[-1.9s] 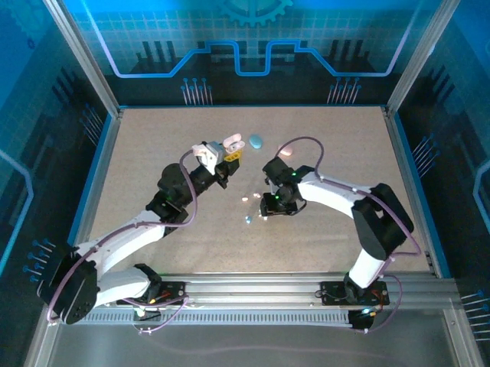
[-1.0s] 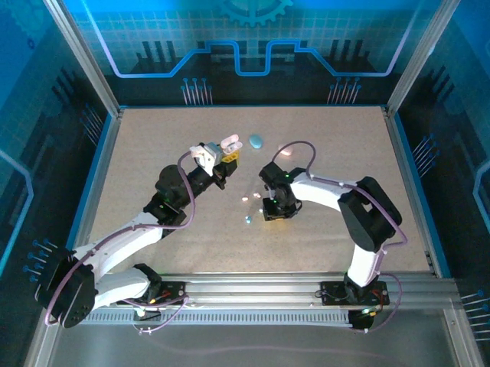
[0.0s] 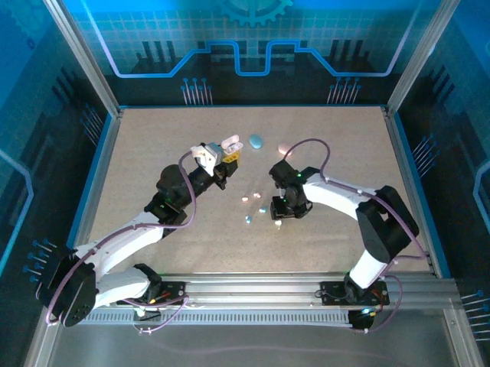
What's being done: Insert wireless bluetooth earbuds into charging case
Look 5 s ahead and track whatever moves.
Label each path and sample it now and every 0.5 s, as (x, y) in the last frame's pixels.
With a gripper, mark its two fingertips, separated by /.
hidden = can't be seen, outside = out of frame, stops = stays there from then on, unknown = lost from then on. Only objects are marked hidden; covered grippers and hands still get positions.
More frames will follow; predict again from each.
white charging case: (232, 144) (232, 144) (232, 144) (232, 144) (237, 147) (251, 152) (266, 157) stops
robot's left gripper: (231, 146)/(236, 150) (231, 146)/(236, 150) (231, 146)/(236, 150) (232, 146)/(237, 150) (233, 147)/(238, 151) (253, 154)/(257, 159) (268, 159)/(270, 164) stops
robot's right gripper: (276, 213)/(287, 213) (274, 218)/(284, 218) (274, 219)/(283, 219) (275, 219)/(283, 219) (276, 212)/(283, 212) (289, 156)/(296, 155) (279, 145)/(286, 144) (273, 148)/(280, 146) (271, 149)/(277, 148) (269, 154)/(276, 151) (268, 154)/(281, 151)

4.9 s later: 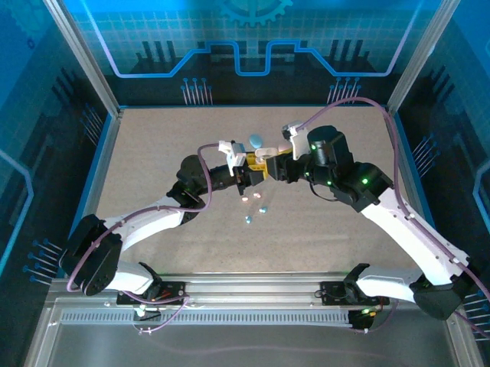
white charging case: (266, 155) (266, 155) (267, 158) (269, 165) (270, 169) (263, 172) (245, 177) (228, 183) (220, 185) stops
white earbud: hidden hidden (273, 161) (275, 168) (276, 171) hidden hidden hidden hidden hidden hidden
robot's left gripper: (268, 157)/(271, 163) (268, 157)/(271, 163) (269, 159)/(271, 165) (271, 166)/(273, 172) (272, 167)/(273, 173) (267, 161)/(270, 166) (234, 165)/(238, 165) (224, 180)/(228, 178) (217, 185)/(223, 182) (201, 181)/(214, 177) (195, 151)/(209, 149)
robot's right gripper: (267, 155)/(279, 152) (271, 152)/(284, 149) (285, 143)/(296, 144) (272, 148)/(283, 150) (274, 154)/(284, 155) (289, 155)/(300, 157) (301, 159)/(311, 165) (298, 162)/(307, 168) (296, 164)/(305, 171) (288, 167)/(298, 173) (265, 153)/(279, 155)

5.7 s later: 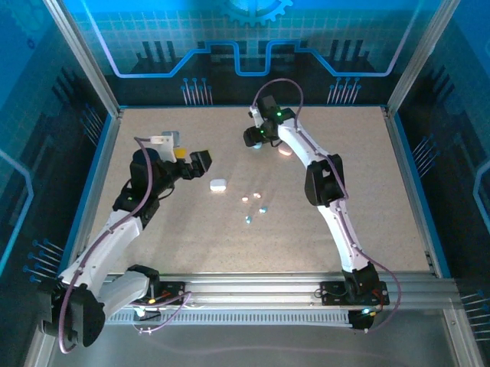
blue charging case: (256, 141) (256, 141) (259, 147) (276, 177) (286, 195) hidden hidden hidden (280, 180) (277, 176) (278, 174)
robot's left gripper: (183, 148)/(207, 150) (181, 147)/(206, 150) (181, 150)/(206, 152) (184, 152)/(207, 153) (187, 152)/(210, 153) (189, 150)/(211, 151) (192, 151)/(213, 152) (193, 151)/(214, 152) (236, 148)/(250, 152) (266, 161)/(275, 169) (274, 168)/(278, 171)
robot's right gripper: (248, 138)/(263, 135) (248, 142)/(262, 139) (251, 139)/(259, 137) (264, 167)/(272, 165) (286, 204)/(295, 202) (284, 213)/(299, 210) (285, 212)/(301, 209) (287, 213)/(297, 211) (278, 185)/(287, 179) (275, 179)/(283, 171) (274, 176)/(282, 167)

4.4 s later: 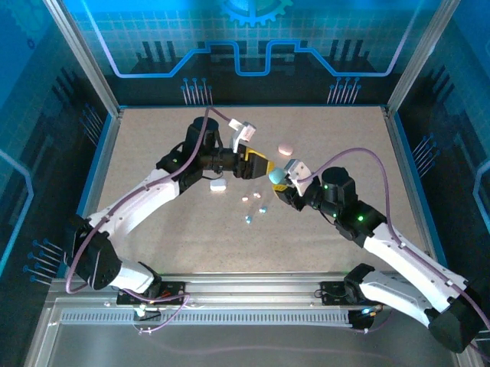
blue charging case: (277, 176) (277, 175) (281, 167) (283, 161) (283, 159) (282, 159) (275, 164) (268, 172) stops
robot's left gripper: (264, 157)/(273, 165) (272, 168)/(278, 172) (276, 162)/(280, 163) (278, 156)/(281, 156) (279, 155)/(282, 155) (279, 154)/(282, 154) (269, 155)/(276, 165) (267, 169)/(270, 182) stops
robot's right gripper: (276, 180)/(283, 171) (274, 176)/(281, 168) (280, 174)/(292, 162) (283, 170)/(295, 156) (282, 164)/(292, 151) (283, 161)/(290, 151) (276, 168)/(280, 159) (273, 176)/(274, 167) stops

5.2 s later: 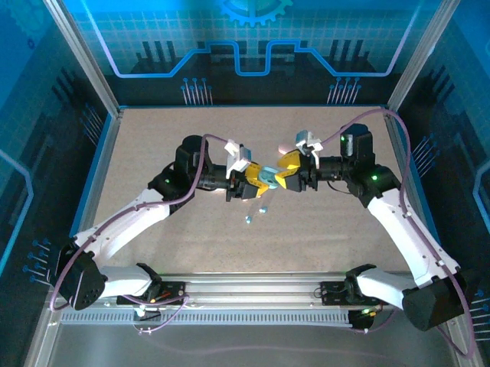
blue charging case: (269, 177) (269, 175) (268, 174) (267, 174) (267, 174) (267, 174) (266, 174) (262, 167) (248, 154) (243, 150) (242, 150)
robot's left gripper: (267, 174)/(268, 184) (266, 176)/(268, 185) (266, 175)/(268, 186) (267, 171)/(269, 190) (268, 173)/(270, 188) (269, 175)/(270, 186) (268, 176)/(269, 186) (264, 174)/(267, 183) (247, 156)/(253, 164) (242, 153)/(248, 161) (239, 152)/(246, 161)
robot's right gripper: (276, 172)/(279, 161) (275, 167)/(278, 159) (273, 166)/(274, 163) (272, 164)/(273, 162) (272, 163)/(273, 161) (271, 163)/(273, 160) (272, 159)/(277, 150) (283, 146)/(293, 137) (290, 162)/(299, 164) (261, 196)/(269, 197) (252, 197)/(260, 197)

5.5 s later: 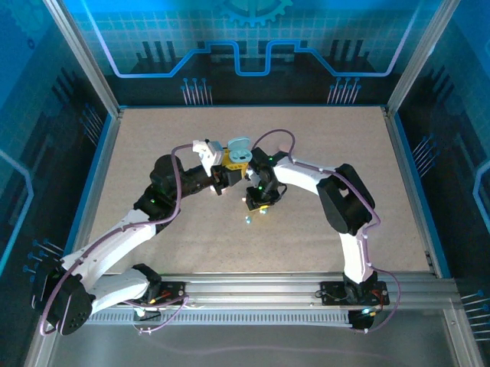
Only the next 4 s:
blue earbud: (263, 210) hidden hidden hidden hidden (272, 214) stops
robot's right gripper: (251, 206)/(258, 205) (256, 210)/(263, 209) (264, 217)/(271, 215) (264, 207)/(273, 207) (264, 210)/(271, 210) (271, 211)/(277, 210) (270, 208)/(279, 206) (269, 207)/(278, 210) (268, 208)/(276, 210)

